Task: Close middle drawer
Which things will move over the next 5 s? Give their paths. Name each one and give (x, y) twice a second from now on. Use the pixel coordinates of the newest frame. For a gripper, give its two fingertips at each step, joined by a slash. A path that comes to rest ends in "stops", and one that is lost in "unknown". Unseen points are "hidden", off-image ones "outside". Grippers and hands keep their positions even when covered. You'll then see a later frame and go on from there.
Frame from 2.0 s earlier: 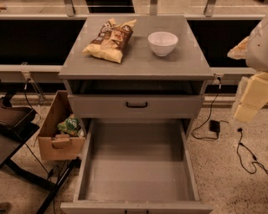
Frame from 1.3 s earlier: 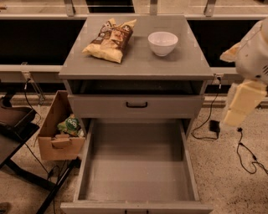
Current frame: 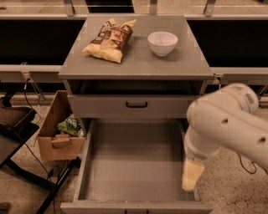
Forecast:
grey drawer with black handle: (137, 171) (137, 171) (137, 171) (137, 171) (137, 171) (137, 171) (137, 171) (137, 171) (137, 171) (137, 169) (137, 164)
robot gripper with yellow fingers: (188, 190)/(186, 185) (190, 205)/(188, 200) outside outside outside outside outside outside outside outside outside

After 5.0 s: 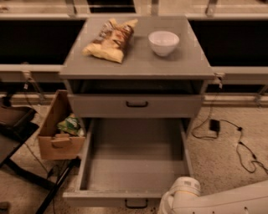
grey drawer with black handle: (137, 164) (137, 156) (137, 153) (137, 152) (137, 148) (137, 143) (137, 140) (137, 136) (137, 134) (137, 132) (137, 131)
robot gripper with yellow fingers: outside (159, 210)/(162, 205) (157, 205)/(161, 200) (155, 197)/(159, 192) (154, 186)/(158, 181) (155, 176)/(158, 171) (157, 171)/(160, 167) (163, 161)/(166, 157) (166, 154)/(169, 151) (167, 150)/(171, 146) (168, 148)/(172, 145)

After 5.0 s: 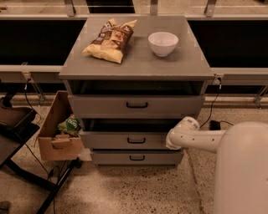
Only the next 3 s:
robot gripper with yellow fingers: (168, 148)/(172, 145) (168, 149)/(172, 146) (167, 155)/(170, 152) (166, 159)/(168, 155) (165, 151)/(168, 148) (167, 155)/(171, 151) (171, 166)/(175, 161)

